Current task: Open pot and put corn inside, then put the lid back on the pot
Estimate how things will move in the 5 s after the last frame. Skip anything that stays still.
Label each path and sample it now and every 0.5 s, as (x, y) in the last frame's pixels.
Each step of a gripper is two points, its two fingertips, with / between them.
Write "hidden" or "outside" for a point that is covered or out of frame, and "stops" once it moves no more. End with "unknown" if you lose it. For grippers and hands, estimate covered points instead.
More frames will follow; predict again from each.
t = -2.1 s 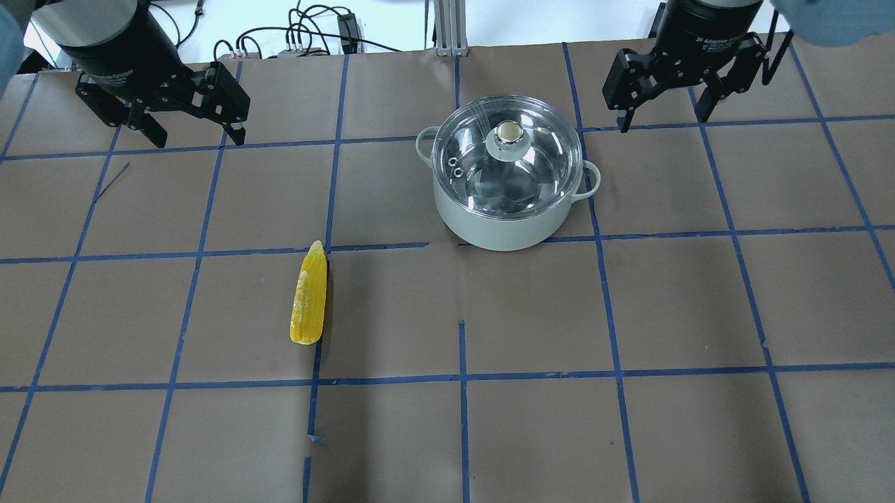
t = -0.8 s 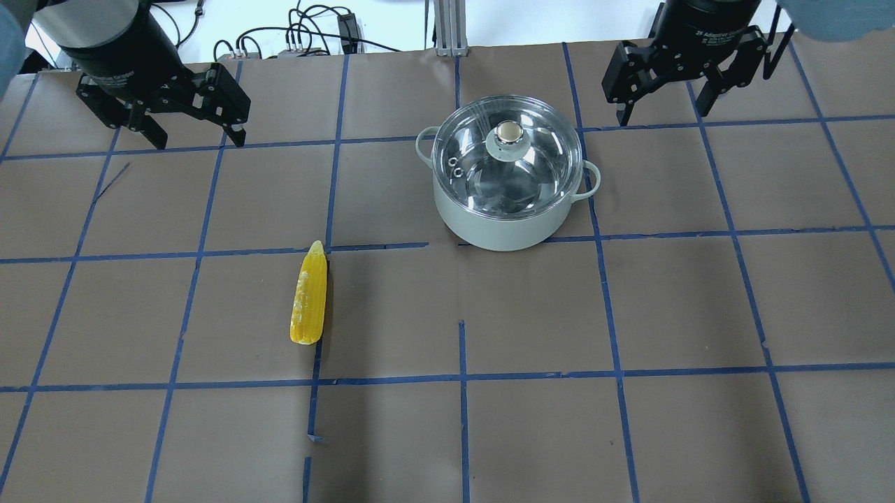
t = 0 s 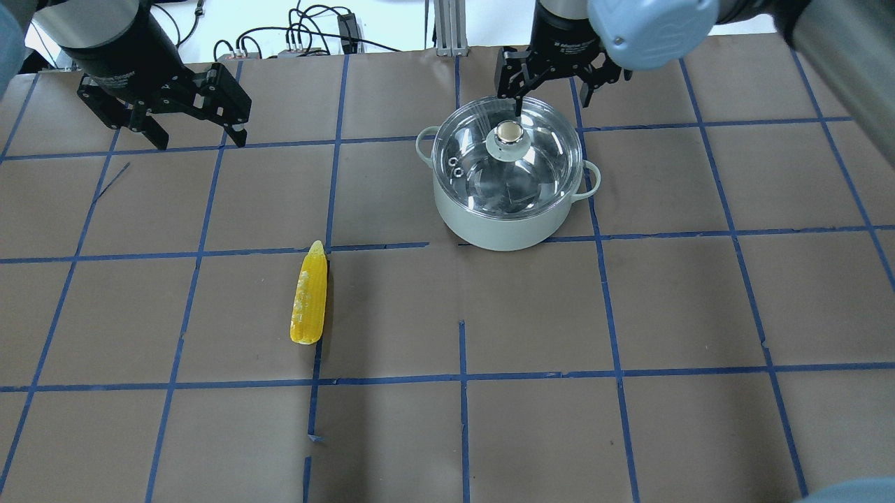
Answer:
glass pot lid: (506, 156) (506, 156) (506, 156) (506, 156) (506, 156) (506, 156) (507, 156) (507, 155) (510, 151) (533, 134) (565, 115)
robot's left gripper: (167, 143)/(240, 140) (167, 143)/(240, 139) (167, 142)/(240, 139) (167, 142)/(240, 139) (167, 142)/(240, 139) (166, 142)/(240, 138) (166, 142)/(239, 138) (165, 142)/(239, 138) (164, 142)/(237, 138) (180, 169)/(250, 165) (232, 227)/(291, 222)
robot's right gripper: (511, 113)/(570, 105) (488, 128)/(543, 122) (481, 136)/(534, 130) (479, 138)/(530, 132) (482, 138)/(529, 133) (486, 139)/(523, 135) (487, 137)/(518, 134) (489, 135)/(518, 132) (492, 128)/(522, 125) (510, 103)/(543, 100) (553, 84)/(589, 81)

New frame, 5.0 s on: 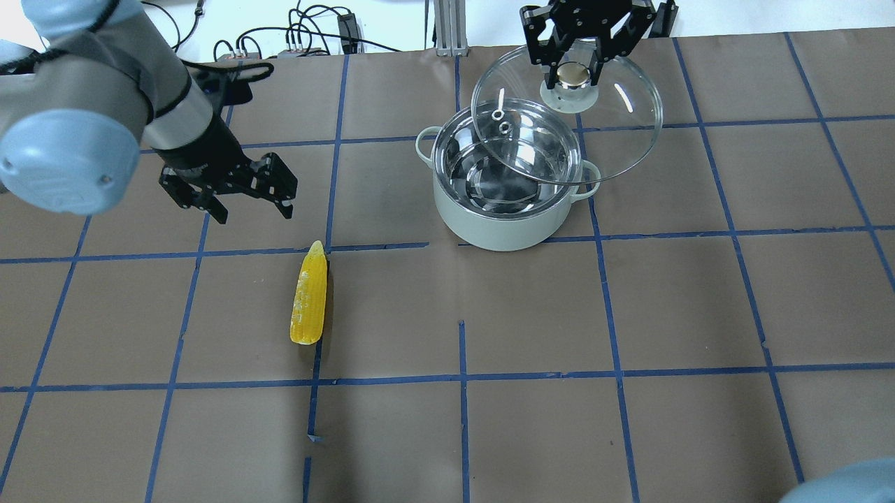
glass pot lid: (566, 115) (605, 122) (635, 137) (646, 143) (651, 145) (651, 143) (649, 141) (649, 141) (650, 141) (652, 141) (660, 140)
yellow corn cob: (309, 293) (309, 293) (309, 293) (309, 293) (308, 293) (302, 283) (300, 241) (320, 180) (394, 144) (472, 122) (490, 147)
robot's left gripper: (233, 230)/(292, 225) (269, 283)/(320, 279) (281, 300)/(329, 297) (284, 301)/(329, 299) (290, 299)/(324, 298) (293, 291)/(312, 290) (289, 252)/(303, 250) (312, 190)/(327, 186) (393, 133)/(409, 130) (465, 124)/(481, 123) (483, 147)/(498, 146)
robot's right gripper: (554, 83)/(590, 80) (586, 92)/(623, 89) (617, 111)/(654, 109) (629, 118)/(665, 115) (631, 118)/(667, 115) (630, 115)/(667, 112) (629, 113)/(665, 110) (629, 113)/(665, 110) (629, 112)/(665, 109) (632, 112)/(668, 109) (639, 111)/(675, 108)

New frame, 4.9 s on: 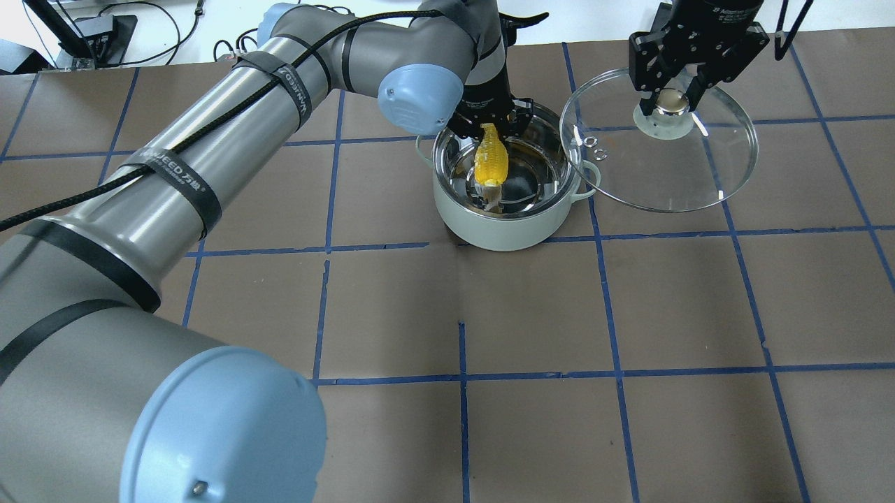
glass pot lid: (660, 140) (660, 140) (657, 139) (652, 139) (645, 138) (601, 138) (542, 142) (516, 150) (507, 157) stops
yellow corn cob: (489, 144) (493, 155) (501, 163) (509, 170) (516, 176) stops
robot's left gripper: (481, 143)/(495, 142) (484, 154)/(498, 153) (480, 160)/(501, 158) (462, 149)/(513, 146) (418, 119)/(472, 111) (316, 103)/(379, 95) (205, 134)/(278, 127) (171, 155)/(246, 148) (166, 140)/(240, 136) (163, 146)/(237, 141) (161, 149)/(236, 143)
robot's right gripper: (638, 112)/(675, 108) (639, 111)/(675, 108) (639, 112)/(675, 109) (639, 113)/(675, 109) (626, 110)/(662, 106) (573, 112)/(607, 107) (518, 120)/(549, 114) (495, 132)/(524, 126) (487, 138)/(515, 132) stops

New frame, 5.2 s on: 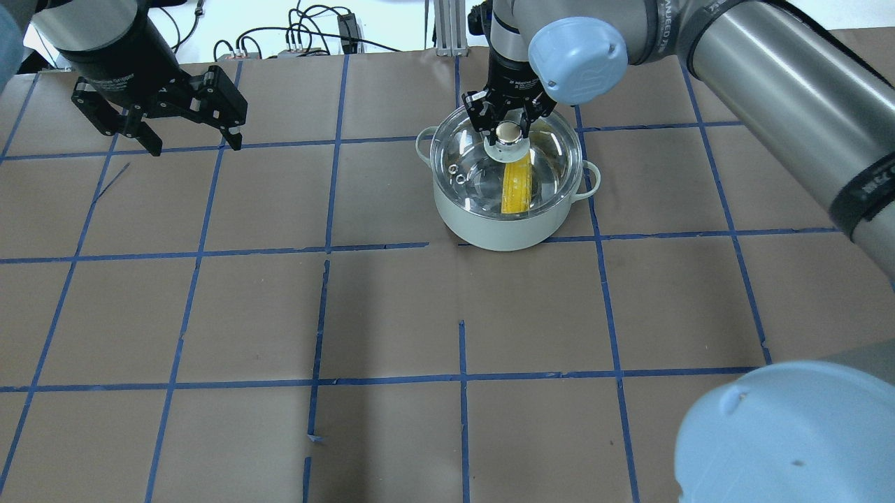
robot's right gripper: (487, 140)/(515, 134) (489, 138)/(518, 132) (489, 139)/(517, 133) (489, 140)/(517, 134) (487, 140)/(515, 134) (487, 139)/(516, 133) (482, 134)/(521, 126) (485, 109)/(530, 100) (496, 102)/(545, 91) (490, 117)/(537, 107) (488, 127)/(534, 117)

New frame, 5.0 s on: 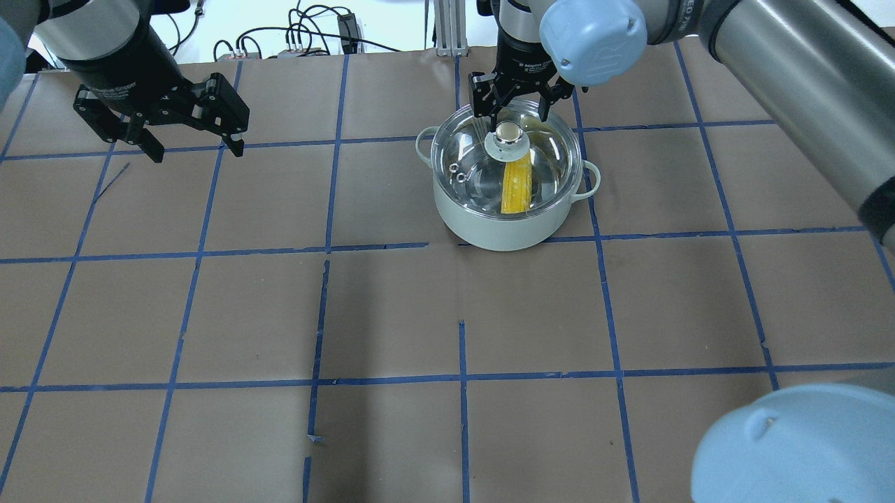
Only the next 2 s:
robot's right gripper: (488, 127)/(534, 118) (499, 110)/(545, 101) (584, 97)/(648, 86) (628, 128)/(695, 119) (627, 127)/(694, 118)

